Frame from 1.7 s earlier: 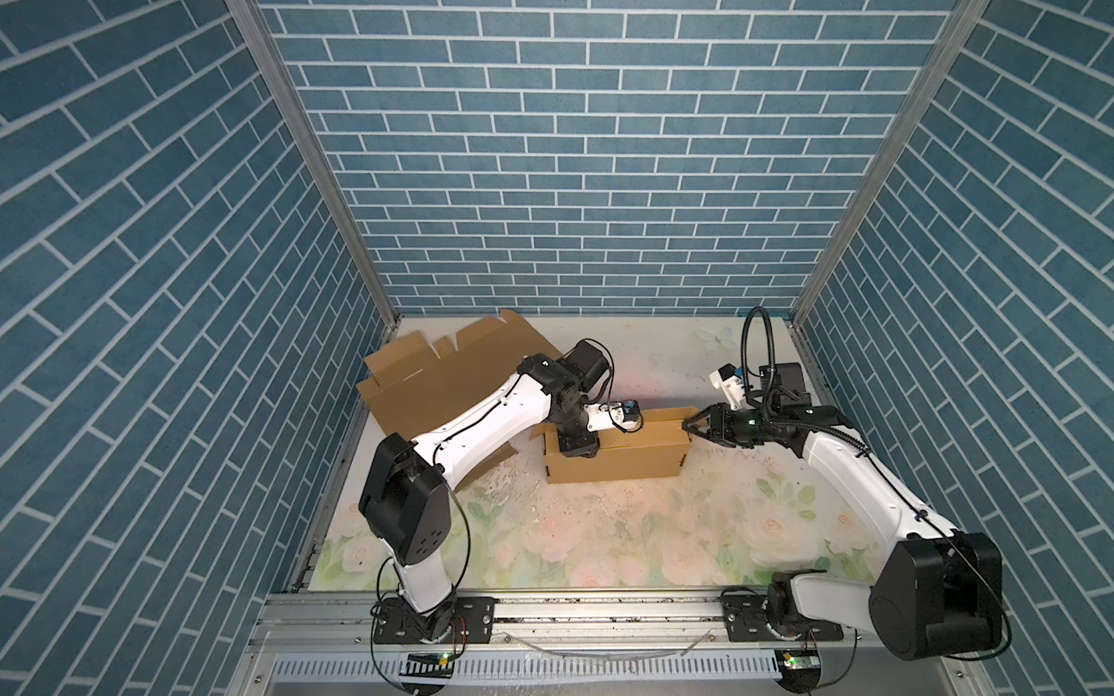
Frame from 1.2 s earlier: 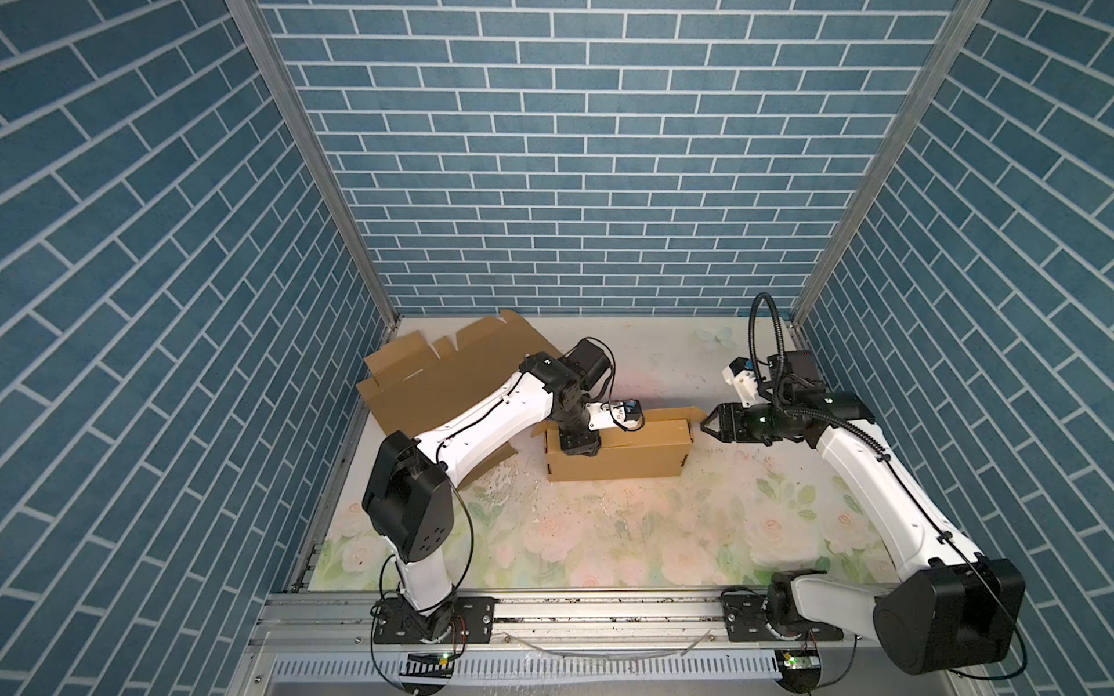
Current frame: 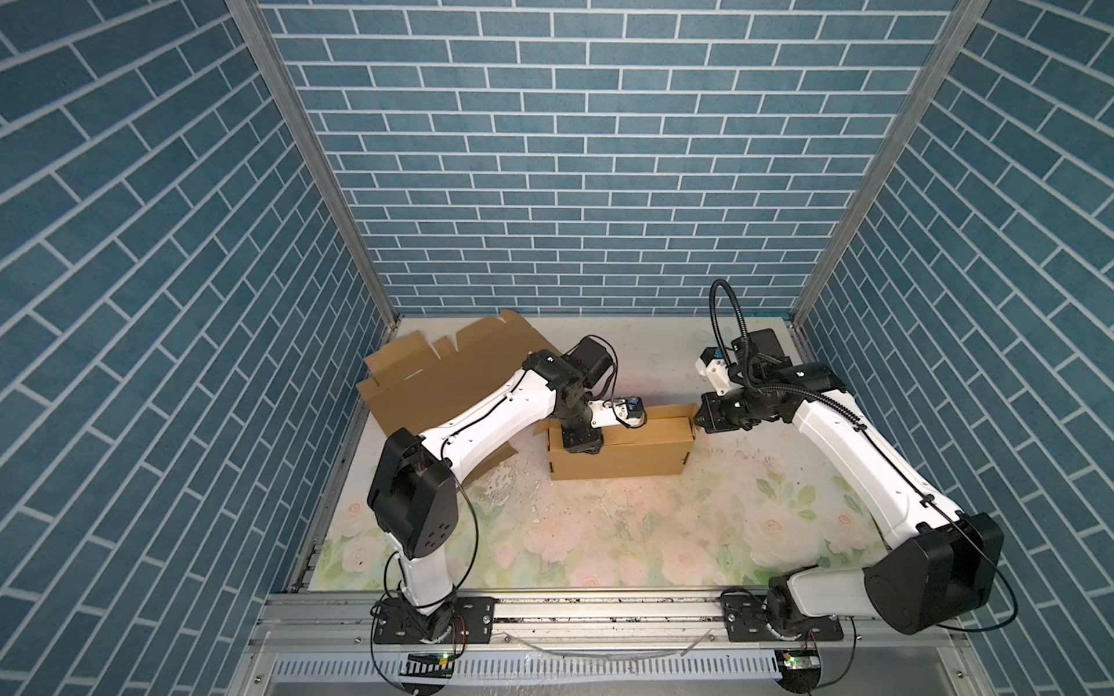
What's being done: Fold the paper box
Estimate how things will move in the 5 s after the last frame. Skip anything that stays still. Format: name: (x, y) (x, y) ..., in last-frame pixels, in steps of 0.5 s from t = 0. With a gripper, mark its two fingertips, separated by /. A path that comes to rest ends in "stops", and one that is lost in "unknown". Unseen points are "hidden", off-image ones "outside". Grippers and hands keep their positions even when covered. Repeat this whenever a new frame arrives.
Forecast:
robot's left gripper: (593, 433)/(596, 453) (593, 432)/(596, 452) (593, 432)/(596, 452) (593, 431)/(596, 451) (592, 414)/(600, 448) (553, 377)/(570, 401) (542, 409)/(553, 417) (549, 418)/(550, 419) (554, 417)/(555, 417) stops

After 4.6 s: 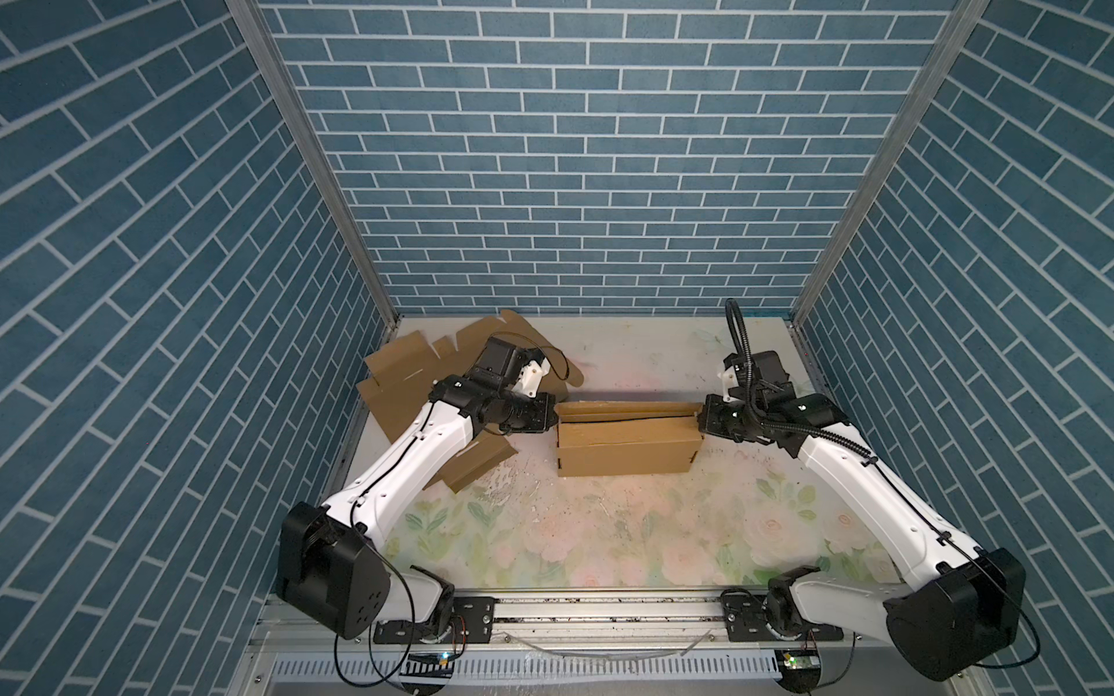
robot's left gripper: (557, 420)/(557, 420) (559, 418)/(560, 418) (561, 418)/(561, 418) (561, 418)/(562, 418) (561, 418)/(562, 418) (563, 418)/(564, 418) (565, 418)/(566, 418) (568, 418)/(569, 418) (569, 418)/(570, 419) (564, 424)/(576, 425) (535, 401)/(554, 396)
robot's right gripper: (701, 419)/(702, 419) (702, 417)/(702, 418) (702, 417)/(702, 417) (702, 416)/(703, 416) (701, 416)/(702, 416) (698, 419)/(719, 424) (674, 427)/(702, 396) (641, 440)/(654, 400) (636, 439)/(644, 411) (634, 435)/(641, 412) (629, 428)/(636, 407)

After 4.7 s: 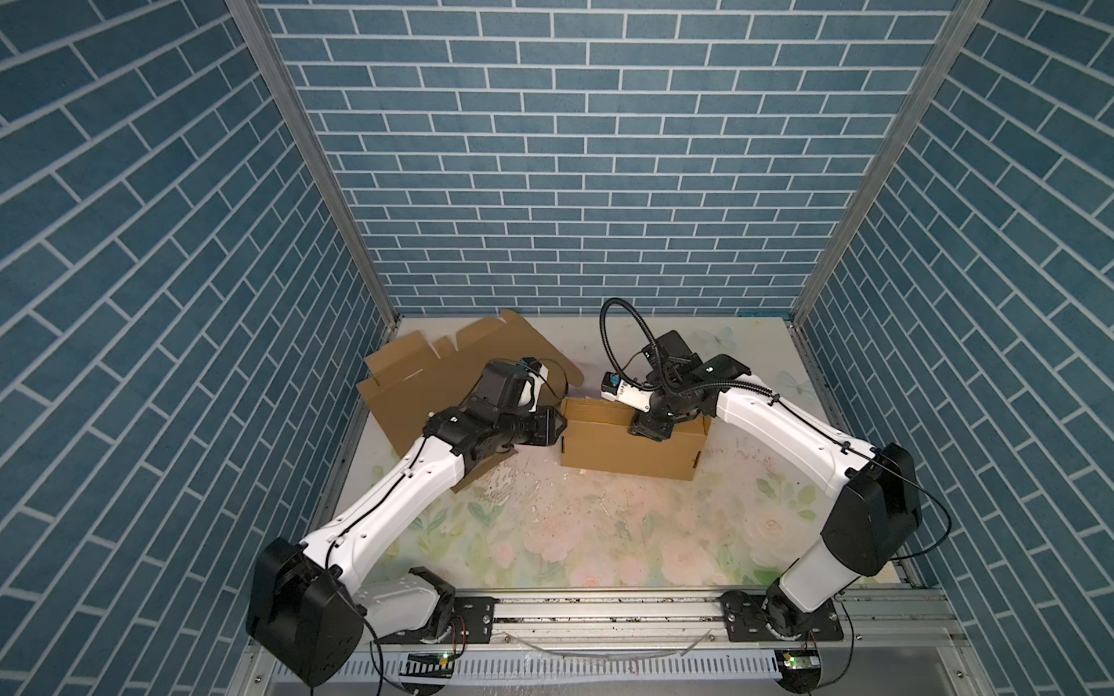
folded brown cardboard box: (634, 438) (631, 438) (629, 437) (628, 436) (628, 433) (629, 430) (630, 430) (630, 432) (630, 432) (630, 438) (628, 471)
robot's left gripper: (548, 422)/(566, 423) (544, 391)/(565, 383) (556, 389)/(571, 382) (556, 400)/(567, 395) (555, 404)/(567, 400) (555, 405)/(567, 401) (556, 405)/(568, 401) (557, 408)/(570, 405) (556, 409)/(570, 406) (557, 409)/(570, 407) (548, 431)/(568, 428)
robot's right gripper: (631, 432)/(638, 409) (628, 428)/(635, 408) (628, 427)/(635, 407) (627, 426)/(634, 407) (624, 430)/(637, 403) (676, 383)/(702, 378) (692, 404)/(713, 413) (696, 419)/(710, 427) (694, 418)/(707, 425) (698, 420)/(706, 426) (703, 431)/(719, 440)

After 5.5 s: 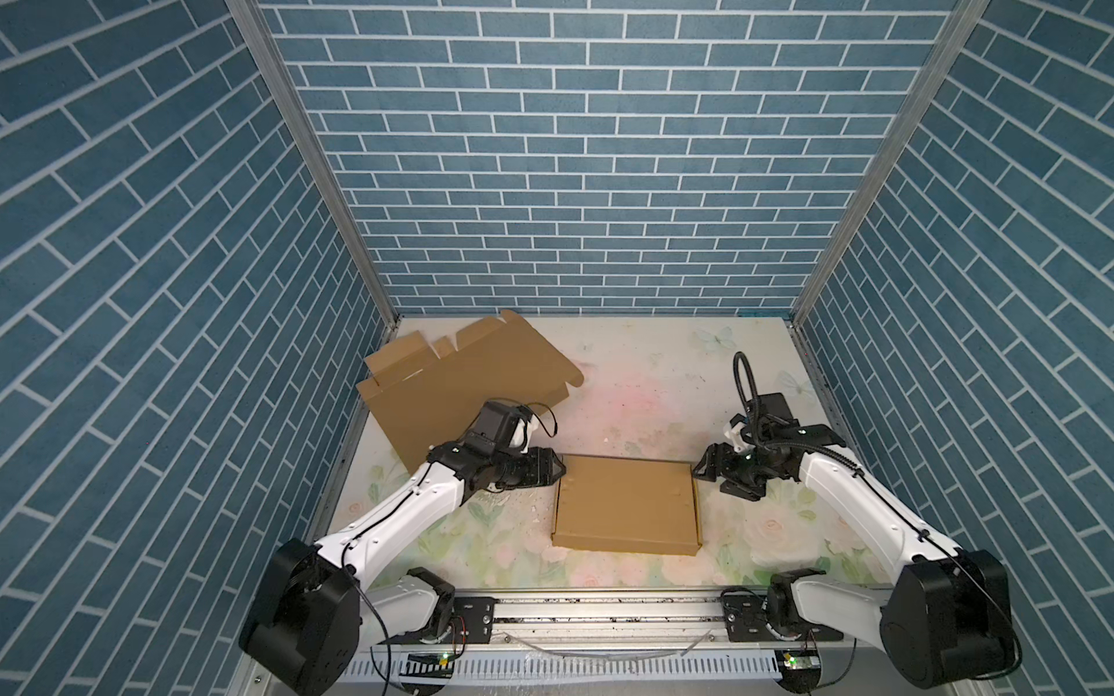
folded brown cardboard box: (627, 505) (646, 480) (708, 404) (729, 398) stops
flat cardboard box blank: (465, 395) (465, 395) (465, 395) (465, 395) (465, 395) (465, 395) (475, 411) (500, 431) (558, 450) stops
robot's left gripper: (538, 474)/(565, 471) (579, 476)/(604, 471) (646, 398)/(668, 394) (647, 390)/(673, 390) (491, 368)/(534, 366) (458, 392)/(488, 383) (457, 391)/(485, 382) (461, 380)/(489, 373) (498, 390)/(525, 388) (520, 403)/(545, 402) (515, 400)/(541, 400)
robot's right gripper: (694, 474)/(720, 488) (687, 445)/(707, 459) (741, 373)/(765, 390) (749, 355)/(777, 365) (613, 365)/(636, 373) (557, 390)/(574, 402) (550, 389)/(550, 390) (589, 393)/(589, 393) (631, 376)/(645, 377) (648, 468)/(668, 472) (643, 481)/(662, 485)

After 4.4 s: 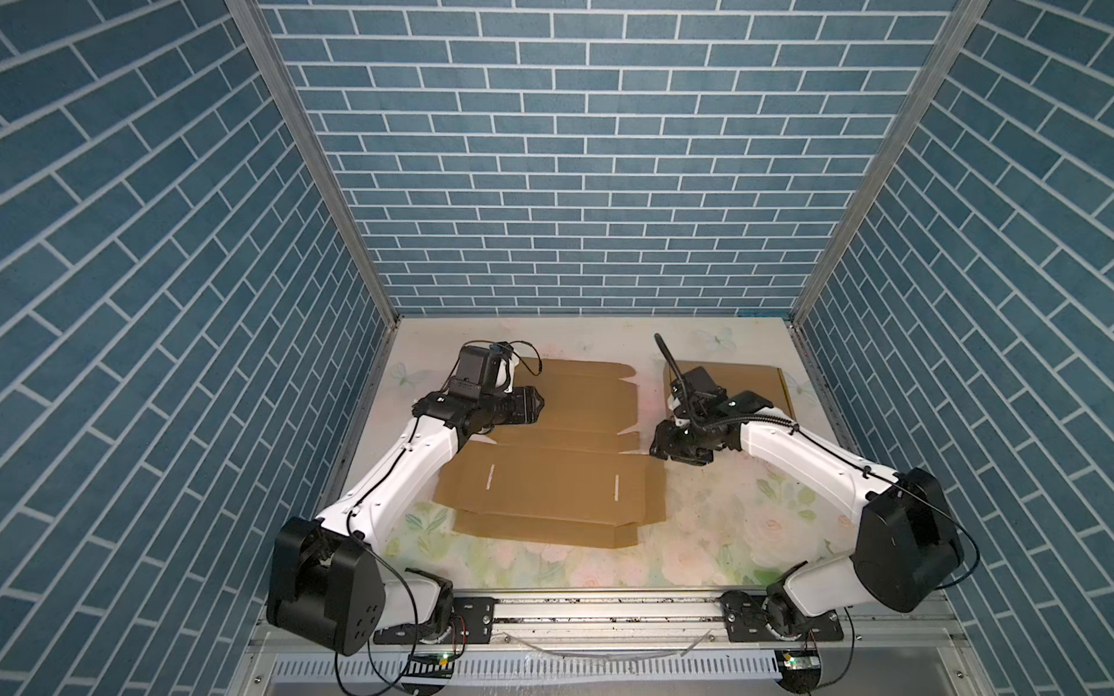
flat cardboard box blank: (555, 456) (555, 456) (555, 456) (552, 453) (554, 438) (555, 435) (555, 435) (554, 433) (551, 428) (548, 427) (552, 443)
robot's left gripper: (517, 403)/(543, 402) (517, 400)/(543, 400) (515, 401)/(540, 401) (510, 402)/(536, 402) (509, 403)/(535, 404) (517, 410)/(539, 409) (510, 422)/(530, 418) (503, 443)/(522, 437) (505, 442)/(522, 435) (507, 443)/(524, 436) (500, 405)/(520, 398)
robot's right gripper: (652, 452)/(673, 456) (642, 481)/(657, 484) (652, 491)/(671, 496) (650, 468)/(651, 468) (636, 383)/(648, 371) (654, 415)/(676, 417) (632, 464)/(651, 479) (619, 456)/(631, 471) (620, 451)/(627, 459) (616, 446)/(618, 448) (629, 451)/(629, 452)

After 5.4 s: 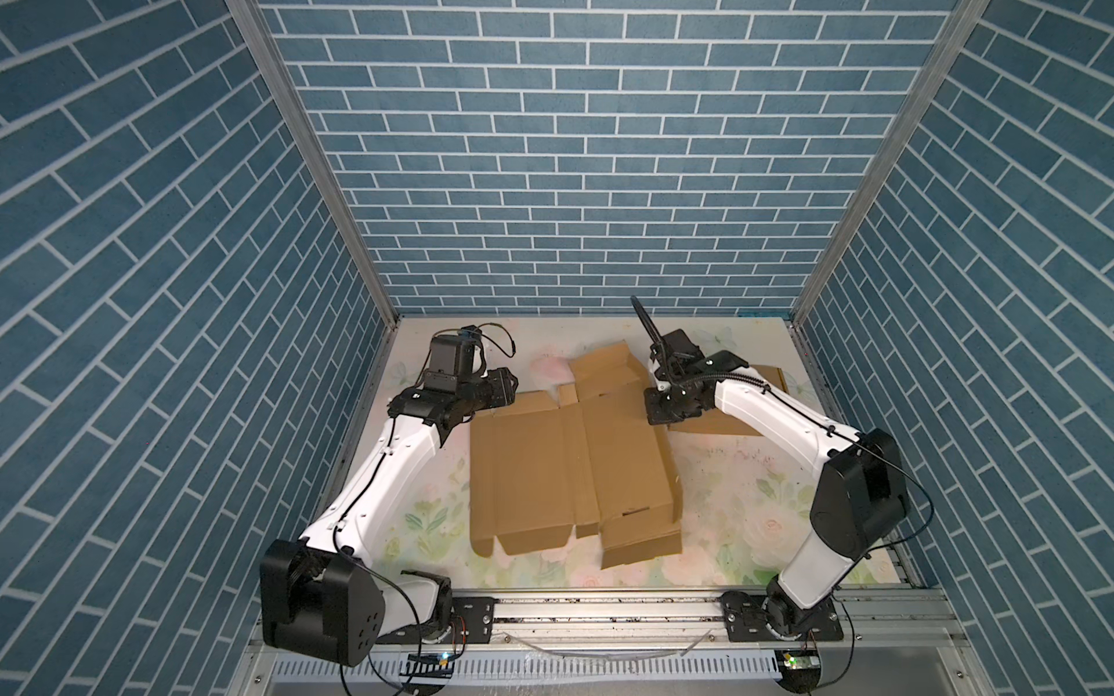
flat cardboard box blank: (580, 461) (598, 457) (616, 453) stops
robot's left gripper: (494, 385)/(516, 381) (488, 383)/(510, 378) (484, 385)/(509, 380) (516, 372)/(543, 368) (546, 362)/(563, 360) (562, 368)/(575, 366) (540, 387)/(556, 385) (533, 420)/(559, 416) (556, 418)/(576, 417) (546, 403)/(567, 403) (478, 380)/(499, 373)
robot's right gripper: (655, 415)/(656, 415) (652, 369)/(653, 368) (623, 371)/(623, 371) (615, 368)/(615, 367) stops

